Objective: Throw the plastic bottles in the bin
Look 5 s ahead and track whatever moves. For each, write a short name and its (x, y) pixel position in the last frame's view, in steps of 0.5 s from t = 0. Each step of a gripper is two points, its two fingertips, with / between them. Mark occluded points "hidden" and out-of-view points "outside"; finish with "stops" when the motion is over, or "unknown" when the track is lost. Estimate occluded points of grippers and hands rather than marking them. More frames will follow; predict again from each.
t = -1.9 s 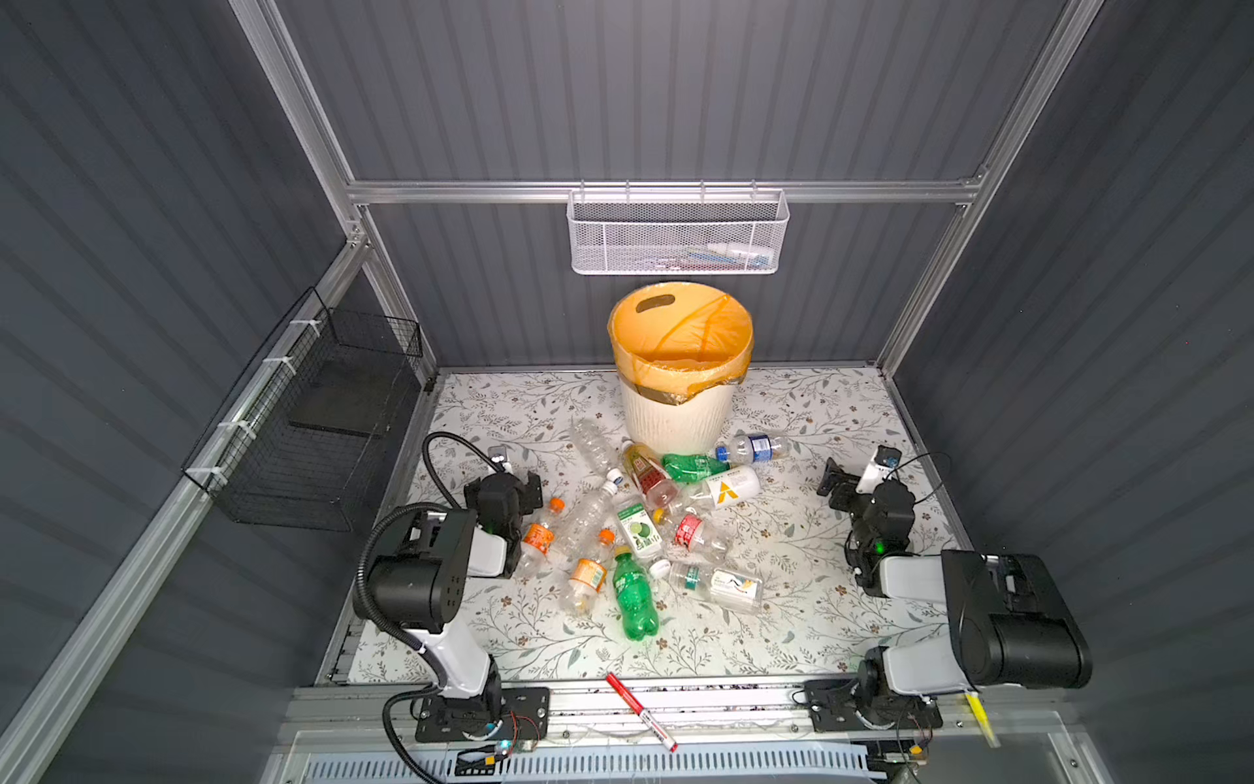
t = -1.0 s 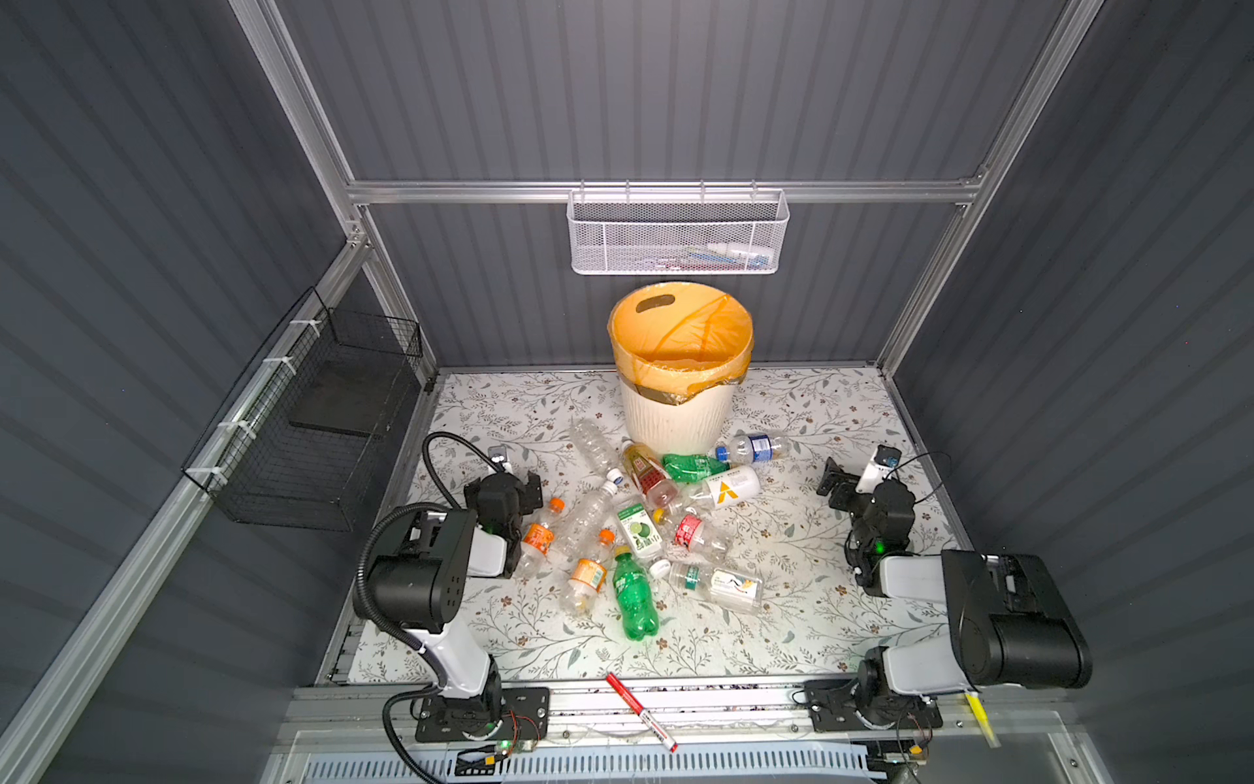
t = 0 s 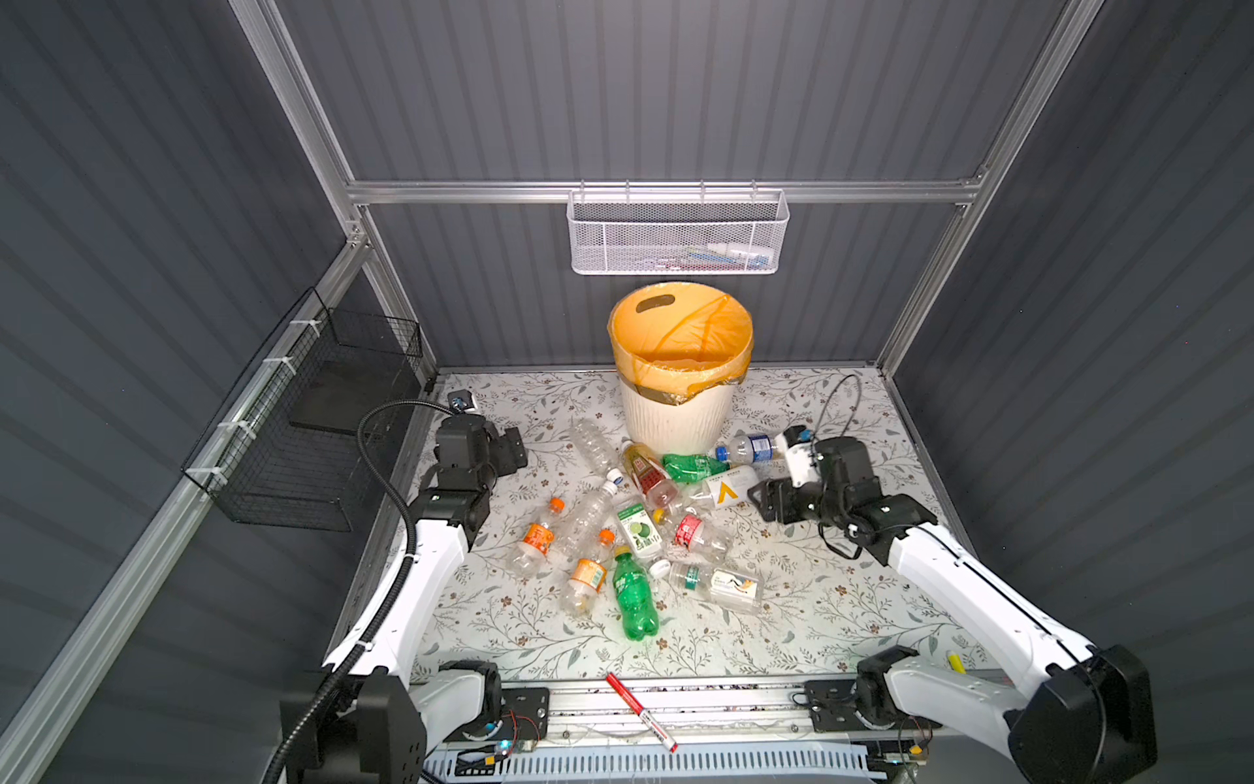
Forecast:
clear bottle with teal cap: (727, 586) (727, 586) (727, 586) (728, 595) (743, 585) (802, 569) (748, 319) hidden hidden hidden hidden
bottle with bright orange label: (539, 537) (539, 537) (539, 537) (539, 537) (539, 537) (539, 537) (539, 537) (539, 537) (537, 535) (532, 538) (531, 384)
left gripper: (515, 429)/(525, 463) (535, 455)/(541, 488) (540, 460)/(544, 493) (542, 462)/(546, 495) (544, 463)/(548, 496) (542, 466)/(549, 497) (539, 474)/(549, 506) (539, 484)/(549, 514) (544, 503)/(553, 531) (538, 515)/(550, 541) (548, 384)/(556, 411)
right gripper: (750, 490)/(764, 519) (719, 551)/(737, 578) (703, 572)/(722, 601) (702, 584)/(723, 611) (721, 578)/(745, 606) (787, 560)/(809, 591) (768, 284)/(790, 321) (793, 272)/(819, 314) (809, 380)/(837, 416) (808, 415)/(834, 446) (803, 421)/(831, 455)

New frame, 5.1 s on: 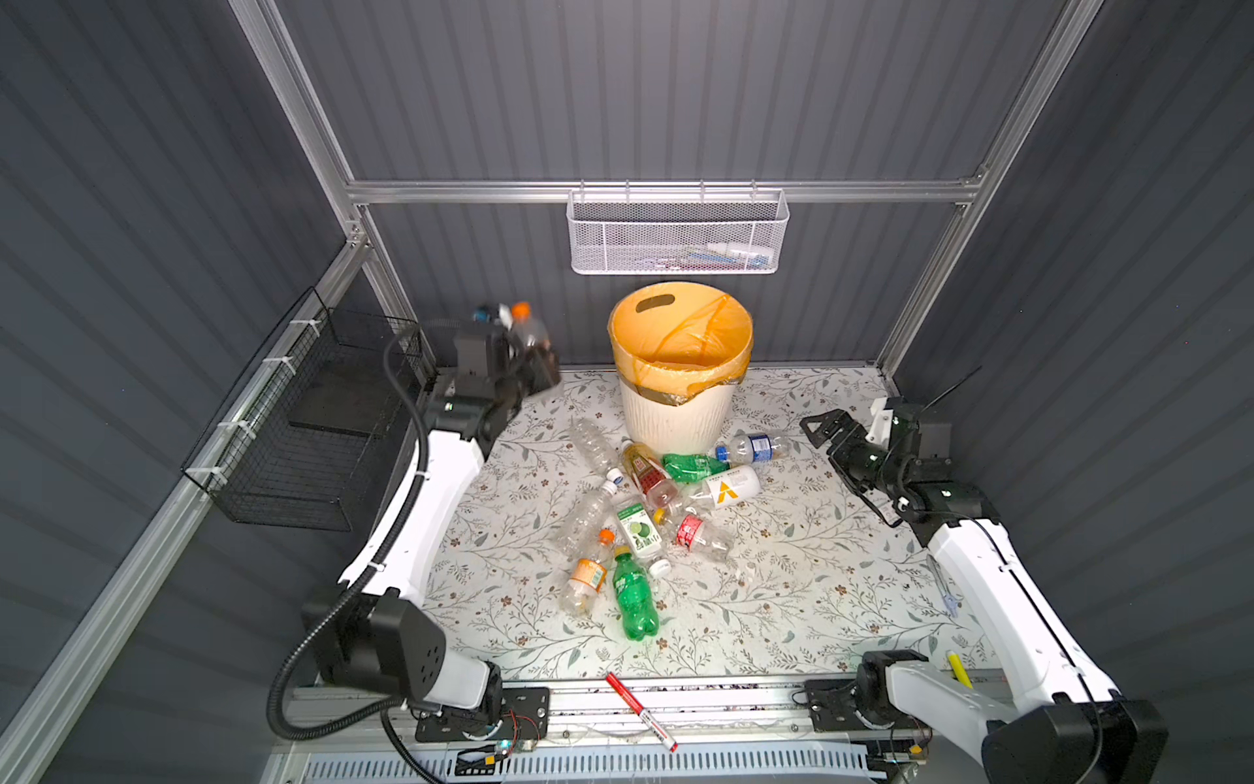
bottle with bright orange label: (531, 345) (703, 329) hidden hidden hidden hidden hidden hidden hidden hidden hidden
bottle with red label: (696, 533) (696, 533) (696, 533) (696, 533) (696, 533) (696, 533) (700, 537) (719, 531) (825, 535) (827, 515) hidden
left gripper: (551, 351)/(558, 378) (641, 265)/(637, 298) (578, 327)/(579, 361) (549, 431)/(558, 463) (549, 441)/(556, 474) (549, 451)/(556, 482) (549, 455)/(557, 488) (551, 459)/(559, 492) (558, 457)/(566, 490) (565, 464)/(573, 496) (572, 471)/(579, 505)
right gripper: (801, 421)/(831, 457) (799, 429)/(831, 466) (784, 444)/(807, 480) (731, 476)/(729, 508) (690, 506)/(705, 535) (678, 529)/(698, 557) (683, 531)/(703, 557) (710, 535)/(732, 565) (813, 535)/(829, 566) (815, 437)/(837, 471) (813, 278)/(844, 324)

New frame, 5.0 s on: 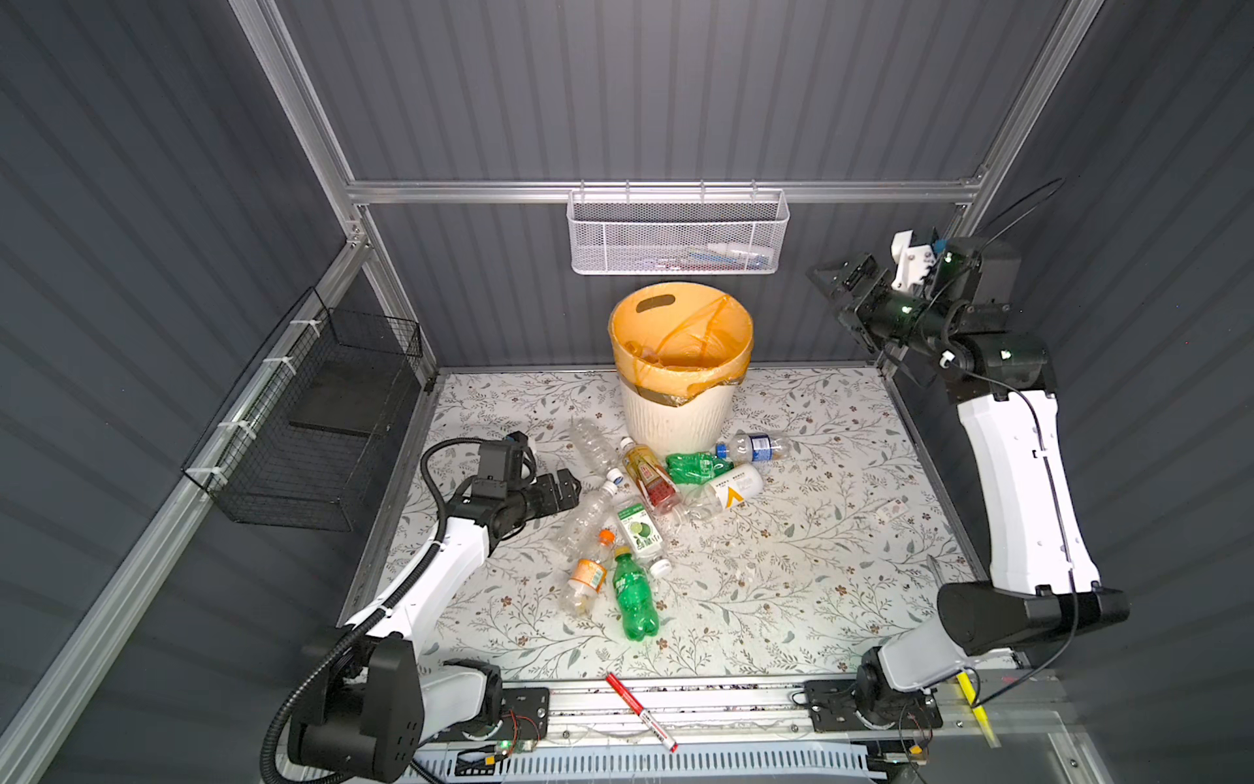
clear bottle with white cap: (586, 517) (586, 517) (585, 517) (576, 518) (560, 522) (552, 500) (678, 283) (759, 276) (823, 346) (864, 390) (858, 382)
left gripper: (570, 470)/(578, 504) (589, 485)/(593, 518) (597, 493)/(597, 524) (588, 499)/(588, 530) (574, 507)/(577, 537) (559, 480)/(564, 509) (634, 285)/(625, 331) (626, 285)/(618, 330) (588, 355)/(588, 393) (561, 403)/(567, 437) (559, 408)/(565, 442)
right gripper: (811, 272)/(843, 319) (829, 355)/(858, 397) (801, 460)/(834, 503) (795, 471)/(829, 515) (789, 480)/(820, 522) (785, 488)/(814, 529) (778, 486)/(804, 528) (813, 468)/(838, 507) (864, 444)/(888, 479) (888, 412)/(910, 447) (860, 367)/(877, 407)

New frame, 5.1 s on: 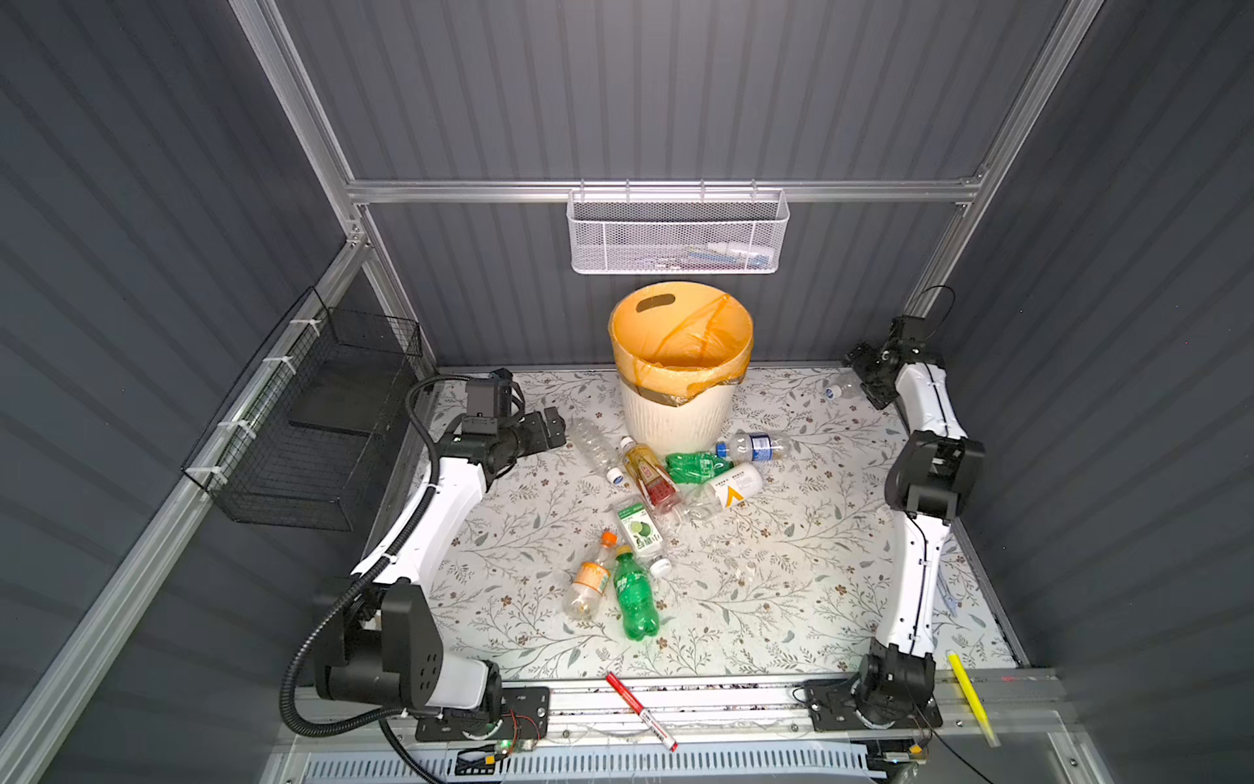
clear bottle with white cap: (856, 380) (865, 391) (864, 425) (857, 473) (850, 522) hidden hidden hidden hidden hidden hidden
bottle with pale orange label: (590, 578) (590, 578) (590, 578) (590, 578) (590, 578) (590, 578) (590, 578) (590, 578) (584, 575) (577, 576) (612, 365)
left gripper: (558, 410)/(564, 443) (554, 412)/(562, 446) (554, 425)/(562, 458) (556, 445)/(564, 477) (558, 465)/(566, 496) (569, 489)/(575, 522) (582, 515)/(585, 550) (595, 542)/(596, 578) (596, 553)/(596, 589) (588, 556)/(589, 590) (644, 339)/(640, 383)
right gripper: (852, 355)/(868, 396) (847, 372)/(867, 411) (839, 408)/(860, 445) (829, 458)/(850, 490) (819, 507)/(841, 536) (811, 494)/(830, 521) (803, 466)/(820, 492) (795, 437)/(809, 463) (786, 450)/(814, 474) (778, 470)/(813, 500) (770, 473)/(805, 506)

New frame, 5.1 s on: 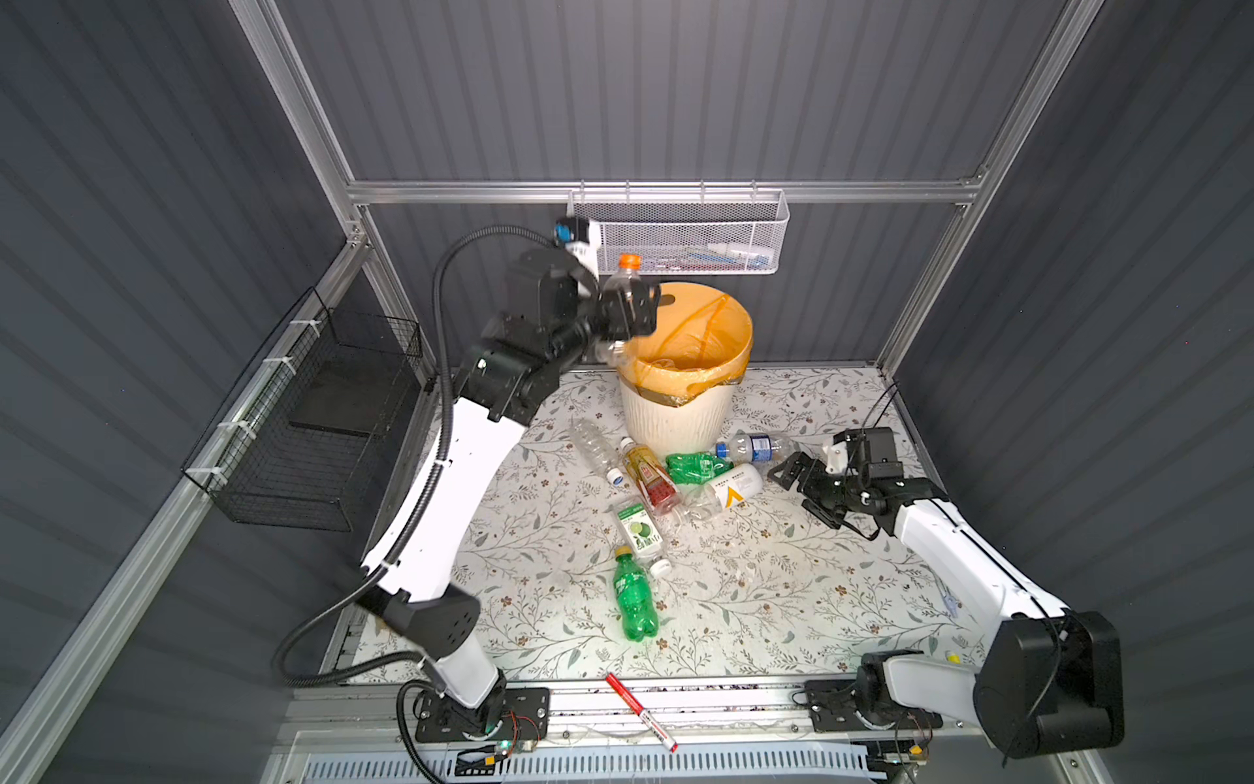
bottle with pale orange label: (621, 312) (654, 355) hidden hidden hidden hidden hidden hidden hidden hidden hidden
bottle with white and yellow label: (727, 492) (727, 492) (727, 492) (726, 493) (722, 495) (719, 498) (745, 533) (737, 487) (693, 401) (666, 349) hidden
left gripper: (658, 284)/(652, 331) (601, 302)/(603, 341) (562, 389)/(568, 421) (563, 440)/(571, 474) (563, 453)/(571, 487) (564, 466)/(572, 500) (566, 466)/(576, 498) (570, 461)/(580, 492) (572, 452)/(584, 482) (578, 442)/(589, 471) (588, 431)/(598, 458)
right gripper: (768, 472)/(803, 506) (764, 482)/(798, 514) (743, 483)/(776, 515) (725, 477)/(752, 512) (719, 479)/(746, 514) (713, 480)/(741, 515) (743, 506)/(768, 543) (770, 451)/(796, 492) (772, 344)/(801, 390) (780, 316)/(810, 364) (794, 404)/(826, 450)

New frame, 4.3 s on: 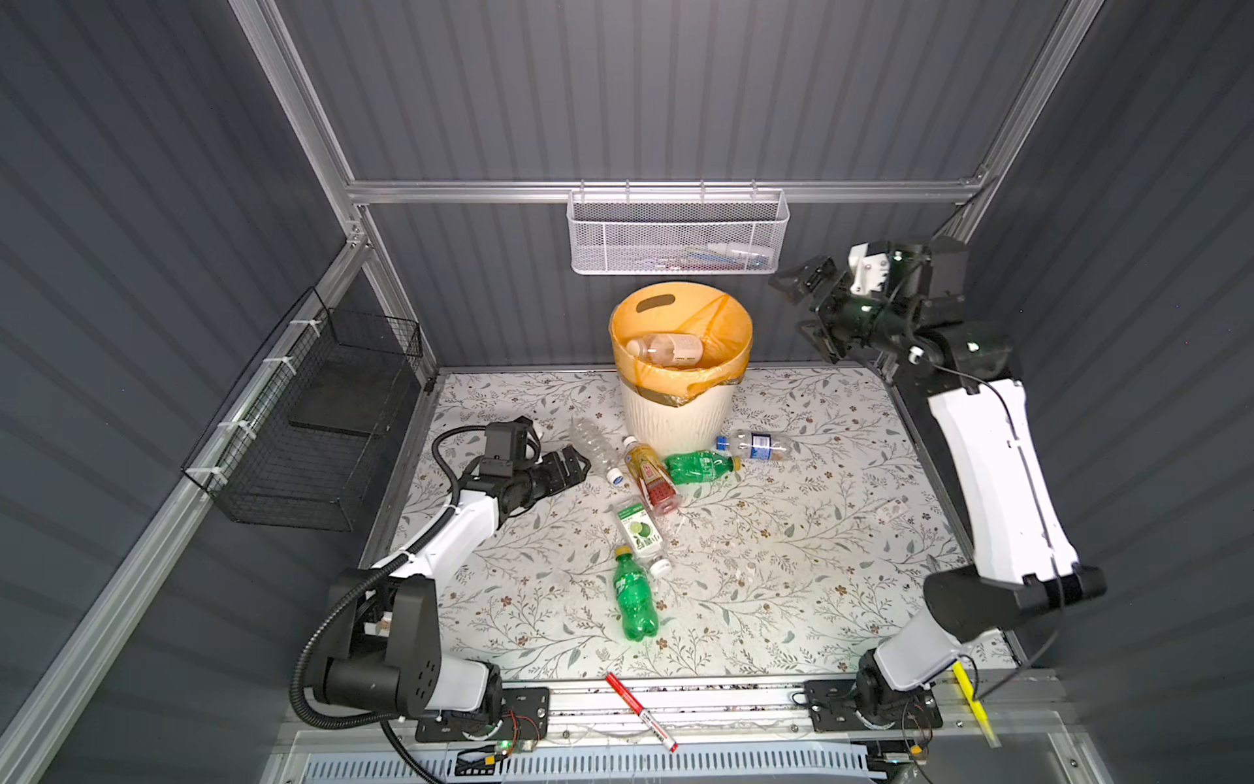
clear bottle with white cap: (596, 451) (594, 453) (592, 454) (585, 458) (563, 490) (541, 528) (607, 453) (694, 351) stops
left gripper: (574, 447)/(586, 476) (584, 435)/(595, 463) (594, 424)/(604, 450) (594, 428)/(602, 453) (576, 462)/(584, 486) (552, 492)/(563, 517) (572, 386)/(578, 420) (603, 247)/(601, 292) (549, 361)/(558, 396) (516, 422)/(530, 453) (518, 433)/(532, 465)
right gripper: (774, 280)/(803, 329) (788, 368)/(819, 416) (802, 457)/(835, 502) (801, 476)/(832, 521) (796, 483)/(826, 526) (794, 490)/(822, 535) (791, 492)/(817, 537) (788, 492)/(813, 537) (739, 486)/(744, 520) (653, 536)/(661, 570) (617, 568)/(632, 602)

